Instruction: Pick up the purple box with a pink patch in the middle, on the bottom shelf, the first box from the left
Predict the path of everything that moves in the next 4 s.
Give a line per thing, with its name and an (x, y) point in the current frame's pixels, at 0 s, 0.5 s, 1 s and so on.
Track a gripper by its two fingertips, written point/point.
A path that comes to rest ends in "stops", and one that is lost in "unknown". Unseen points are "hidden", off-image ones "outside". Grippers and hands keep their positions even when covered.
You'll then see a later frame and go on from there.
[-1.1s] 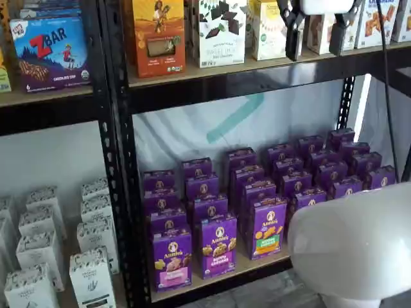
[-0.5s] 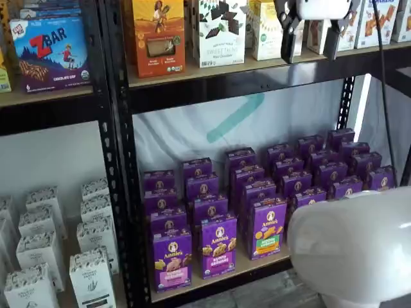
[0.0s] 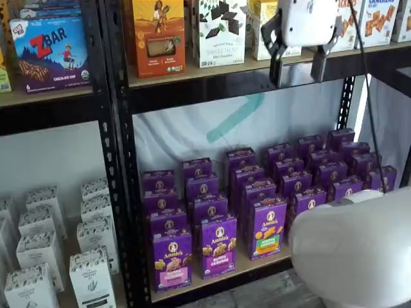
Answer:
white robot gripper with black fingers: (275, 87)/(317, 81) (261, 110)/(301, 105) (250, 140)/(287, 135) (238, 170)/(273, 166) (232, 199)/(266, 194) (226, 228)/(259, 222) (217, 249)/(251, 244) (204, 261)/(238, 256) (198, 265)/(230, 259)

